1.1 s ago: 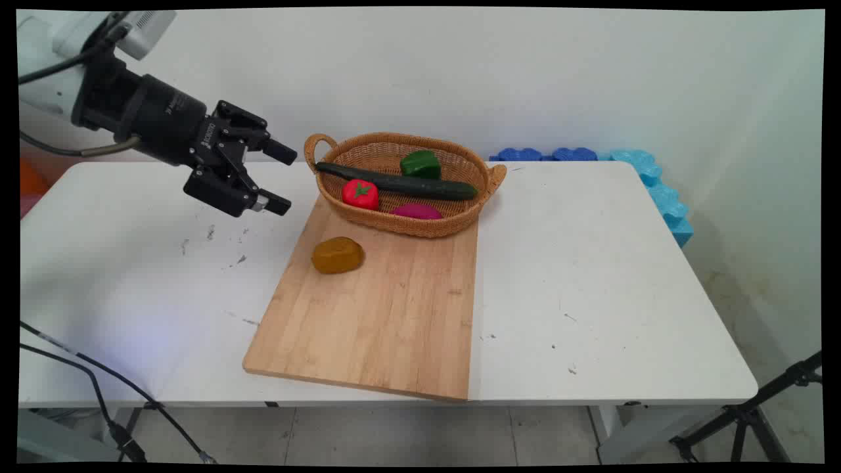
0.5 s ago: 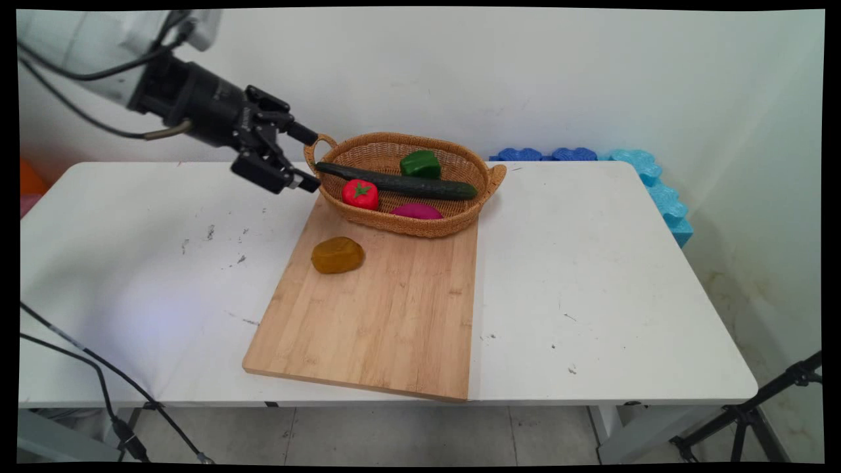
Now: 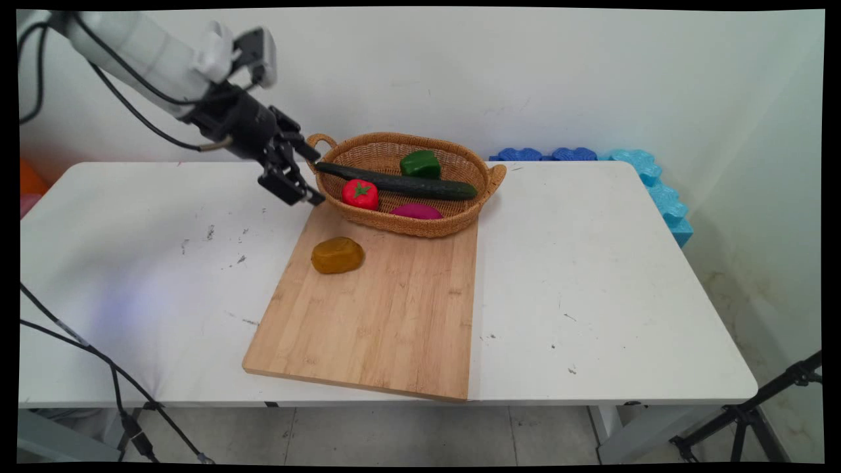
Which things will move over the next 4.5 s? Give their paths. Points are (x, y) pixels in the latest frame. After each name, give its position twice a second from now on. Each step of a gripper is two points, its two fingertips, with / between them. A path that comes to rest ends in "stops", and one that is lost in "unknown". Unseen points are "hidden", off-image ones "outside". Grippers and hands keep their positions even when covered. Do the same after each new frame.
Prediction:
yellow-brown potato: (338, 255) (338, 255) (338, 255) (338, 259) (336, 254) (337, 211) (345, 141) (352, 116) (363, 128) (369, 138)
black robot gripper: (322, 201)/(318, 158) (318, 243)/(314, 202) (327, 264)/(323, 228) (332, 271)/(328, 246) (329, 266)/(325, 241) (328, 224)/(324, 198) (339, 153)/(333, 132) (349, 127)/(343, 111) (361, 140)/(356, 124) (368, 150)/(363, 134)

